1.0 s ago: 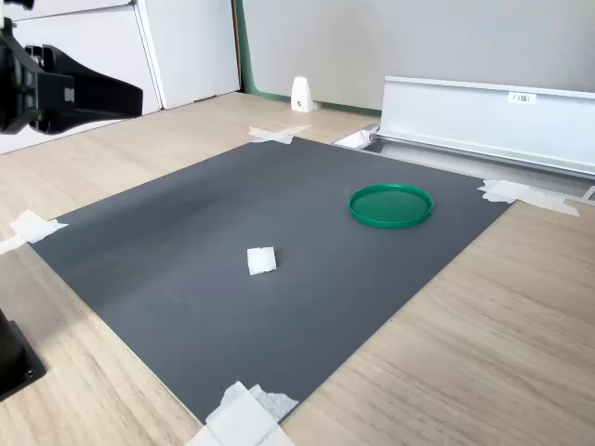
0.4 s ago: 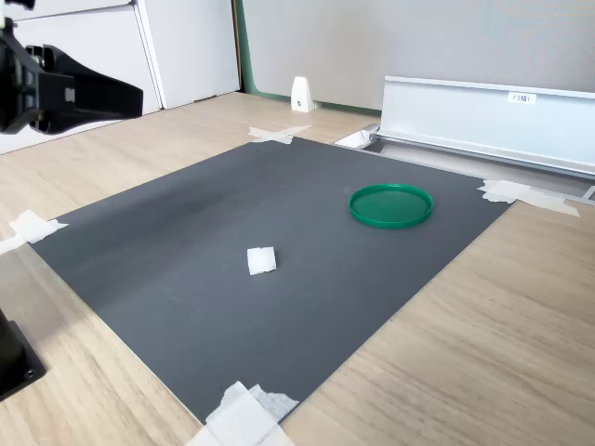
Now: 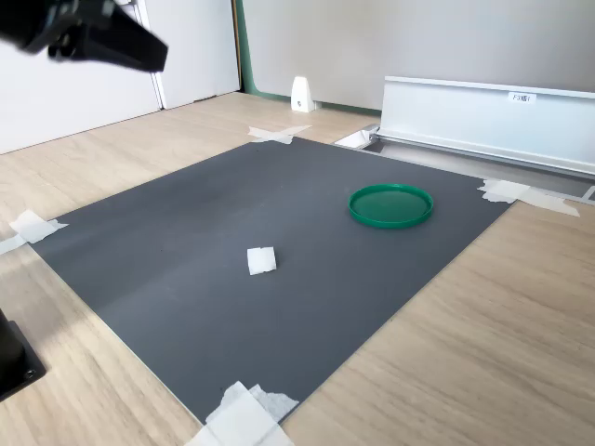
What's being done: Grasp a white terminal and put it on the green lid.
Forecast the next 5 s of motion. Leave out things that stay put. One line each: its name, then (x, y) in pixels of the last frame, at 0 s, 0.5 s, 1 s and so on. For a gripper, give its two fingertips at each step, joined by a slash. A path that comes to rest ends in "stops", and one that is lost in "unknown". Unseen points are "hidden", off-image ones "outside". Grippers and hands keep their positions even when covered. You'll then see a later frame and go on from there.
white terminal block: (261, 260) (261, 260) (261, 260) (261, 260) (261, 260) (261, 260) (261, 260) (265, 247) (301, 184) (380, 156) (388, 195)
gripper: (160, 55)/(160, 55) (191, 104)/(191, 104) (169, 138)/(237, 120) (185, 173)/(278, 160) (204, 228)/(288, 207) (222, 253)/(302, 236) (223, 263)/(300, 247) (248, 264)/(278, 256) (288, 159)/(319, 152) (370, 167)/(398, 161) (376, 197)/(402, 191)

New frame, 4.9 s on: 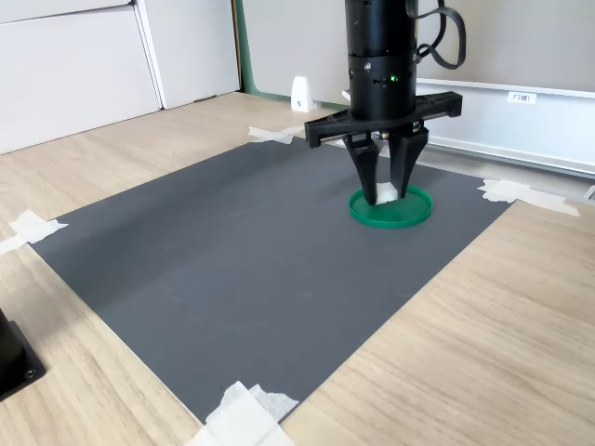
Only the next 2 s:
white terminal block: (385, 193) (399, 202) stops
gripper: (372, 195)/(397, 189) (380, 202)/(424, 189) (341, 42)/(390, 24) outside (173, 68)/(173, 68)

